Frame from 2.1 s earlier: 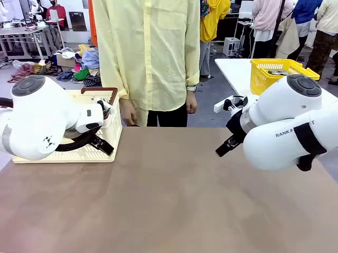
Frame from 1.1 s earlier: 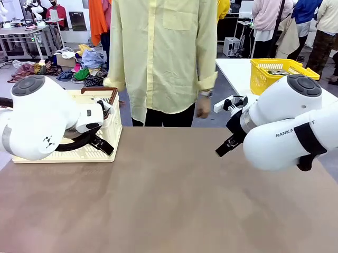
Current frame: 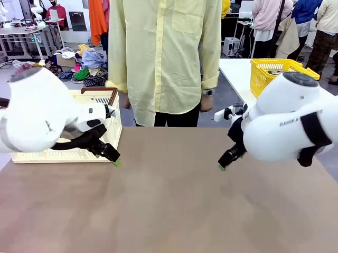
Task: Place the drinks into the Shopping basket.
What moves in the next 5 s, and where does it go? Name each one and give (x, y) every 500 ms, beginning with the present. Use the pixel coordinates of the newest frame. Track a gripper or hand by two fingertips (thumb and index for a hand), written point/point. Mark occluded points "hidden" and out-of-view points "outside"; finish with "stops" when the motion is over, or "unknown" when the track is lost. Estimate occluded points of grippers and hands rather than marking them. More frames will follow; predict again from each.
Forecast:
green soda can: (274, 76) (274, 76) (274, 76) (274, 76) (274, 76) (274, 76) (274, 76) (274, 76) (270, 83) (251, 121) (233, 159)
hand on the left: (130, 107)/(127, 109) (133, 113)/(130, 114) (139, 114)/(136, 116) (130, 116)/(128, 118) (126, 119)/(123, 120) (142, 121)/(138, 124) (157, 124)/(154, 127) (165, 125)/(161, 128) (168, 125)/(165, 128) outside outside
hand on the right: (201, 110)/(204, 112) (197, 117)/(201, 119) (199, 115)/(202, 115) (192, 120)/(196, 121) (187, 119)/(192, 120) (201, 106)/(206, 109) (215, 94)/(220, 98) (243, 81)/(250, 83) (264, 79)/(274, 80) (243, 119)/(254, 126) (221, 159)/(235, 172)
robot's left gripper: (117, 163)/(100, 154) (86, 132)/(78, 140) outside outside stops
robot's right gripper: (238, 156)/(221, 166) (267, 162)/(252, 159) outside outside outside stops

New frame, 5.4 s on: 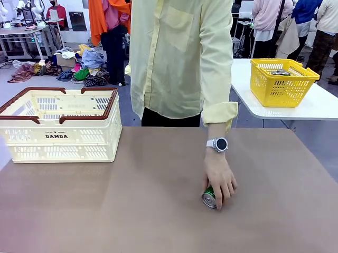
hand on the left: outside outside (134, 114)/(132, 115) (143, 118)/(140, 120) (145, 121)/(143, 123) (147, 123)/(145, 125) (140, 118)/(137, 121) (135, 119)/(131, 122) (134, 122)/(131, 125) (137, 125)/(134, 127) (139, 125)/(135, 127)
hand on the right: (204, 191)/(219, 208) (213, 166)/(238, 179) (211, 136)/(223, 142) (211, 119)/(216, 121) (200, 126)/(206, 127) (211, 124)/(214, 126) (205, 121)/(208, 123) (191, 122)/(194, 124) (190, 121)/(193, 123) (194, 121)/(197, 124) (195, 122)/(199, 125)
robot's right gripper: outside outside outside outside (289, 157)/(270, 148) (251, 165)/(228, 164) (250, 172)/(225, 173) (251, 172)/(225, 171) (251, 172)/(225, 171) (253, 172)/(224, 166) (256, 178)/(228, 162)

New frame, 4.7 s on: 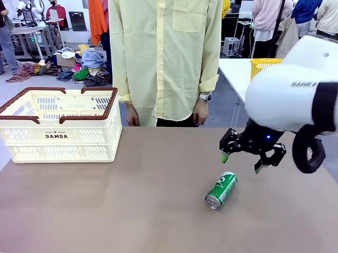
green soda can: (221, 191) (221, 191) (221, 191) (221, 191) (221, 192) (221, 192) (209, 181) (194, 168) (178, 154) (145, 180) (138, 185)
robot's right gripper: (254, 171)/(224, 161) (251, 184)/(226, 165) (245, 186)/(220, 168) (233, 192)/(210, 175) (237, 197)/(214, 182) (230, 199)/(215, 190) (227, 201)/(217, 194) (229, 187)/(218, 181) (192, 157)/(179, 152) (143, 191)/(131, 188) (142, 191)/(131, 189)

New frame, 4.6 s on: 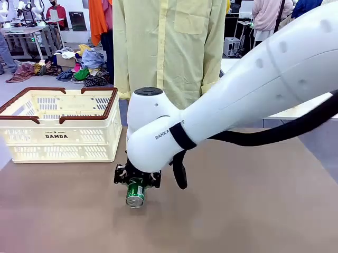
robot's left gripper: outside outside outside outside outside outside outside outside outside (82, 113)/(65, 115) (139, 170)/(119, 152)
robot's right gripper: (142, 193)/(131, 191) (143, 191)/(132, 190) (150, 191)/(131, 189) (153, 188)/(128, 185) (188, 162)/(157, 158) (327, 145)/(293, 128) outside outside stops

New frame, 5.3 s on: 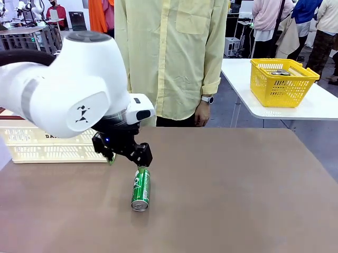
green soda can: (140, 190) (140, 190) (140, 190) (140, 190) (154, 190) (155, 190) (151, 182) (146, 174) (142, 166) (91, 99) (92, 100)
hand on the right: (195, 124)/(199, 126) (196, 124)/(200, 126) (196, 124)/(200, 126) (196, 124)/(200, 126) (196, 124)/(200, 126) (196, 124)/(200, 126) (195, 122)/(199, 125) (194, 121)/(198, 123) (193, 119)/(197, 122) (191, 116)/(195, 119) (191, 115)/(194, 118)
robot's left gripper: (142, 171)/(115, 161) (154, 176)/(124, 176) (152, 178)/(122, 176) (161, 186)/(134, 186) (163, 193)/(138, 194) (165, 193)/(139, 193) (162, 194)/(144, 193) (161, 194)/(146, 193) (153, 174)/(137, 173) (108, 105)/(91, 105) (106, 104)/(89, 104)

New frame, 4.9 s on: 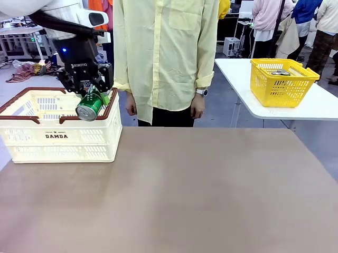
green soda can: (93, 102) (88, 91) (80, 86) (80, 104) (86, 116) (91, 125) (96, 143) stops
robot's left gripper: (106, 104)/(89, 105) (100, 93)/(84, 95) (90, 90)/(77, 93) (88, 107)/(76, 110) (95, 118)/(83, 120) (99, 123)/(86, 125) (102, 119)/(84, 121) (100, 107)/(78, 110) (71, 51)/(49, 64) outside outside

